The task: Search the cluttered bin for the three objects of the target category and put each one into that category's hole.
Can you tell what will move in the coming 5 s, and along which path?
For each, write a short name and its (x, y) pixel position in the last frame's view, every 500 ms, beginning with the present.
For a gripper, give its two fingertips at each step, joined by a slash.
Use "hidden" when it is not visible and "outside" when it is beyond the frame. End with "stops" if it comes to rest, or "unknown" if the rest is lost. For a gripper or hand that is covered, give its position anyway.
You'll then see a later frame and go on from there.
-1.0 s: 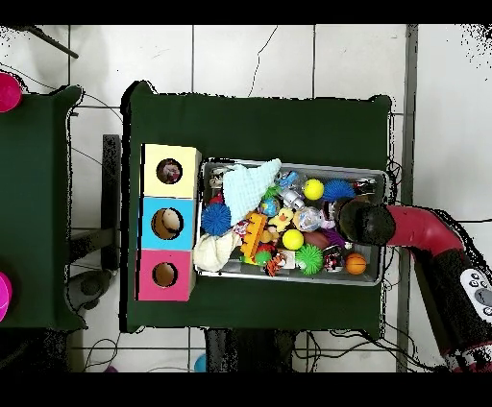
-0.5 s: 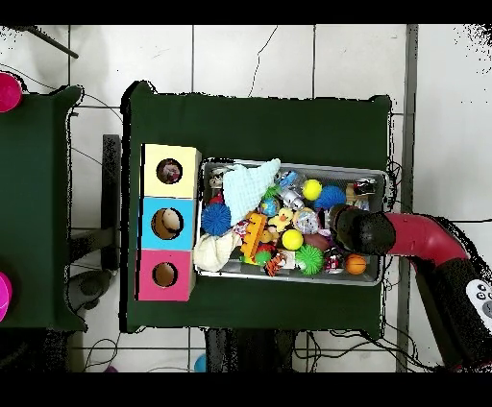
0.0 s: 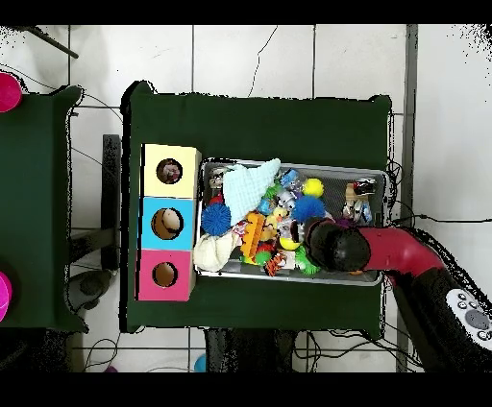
blue spiky ball: (309, 210) (289, 217) (274, 223) (277, 222) (284, 219) (294, 216) (303, 209) stops
yellow smiley ball: (313, 188) (319, 186) (324, 185) (324, 185) (324, 185) (325, 185) (340, 186) stops
yellow ball: (290, 240) (293, 240) (296, 240) (298, 240) hidden (306, 243) (300, 239) stops
tan round toy: hidden hidden (301, 217) (301, 217) (306, 213) (314, 207) (327, 203) (332, 202) (333, 203) hidden hidden
white baseball: hidden hidden (323, 218) (324, 217) (328, 217) (333, 215) hidden hidden hidden hidden hidden
purple spiky ball: (341, 231) (343, 232) (344, 232) (344, 232) (345, 233) (349, 234) hidden hidden hidden hidden (348, 240)
yellow plush duck: (276, 217) hidden hidden hidden hidden (284, 207) stops
clear capsule ball: (290, 229) (279, 238) (272, 245) (276, 243) (282, 242) (282, 246) stops
gripper: (301, 221)/(301, 221) (274, 231)/(274, 231) (267, 234)/(267, 234) (274, 231)/(274, 231) (281, 227)/(281, 227) (299, 223)/(299, 223) (317, 212)/(317, 212) (316, 213)/(320, 212) (312, 215)/(325, 214) (309, 211)/(323, 208) (296, 188)/(313, 185)

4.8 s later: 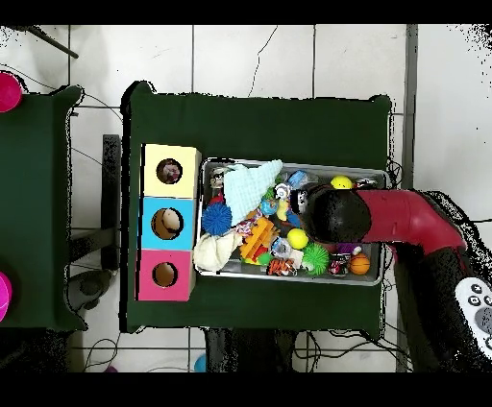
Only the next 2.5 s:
gripper: (300, 191)/(316, 188) (270, 185)/(287, 181) (243, 197)/(258, 194) (236, 217)/(251, 214) (235, 231)/(248, 228) (233, 231)/(247, 229)

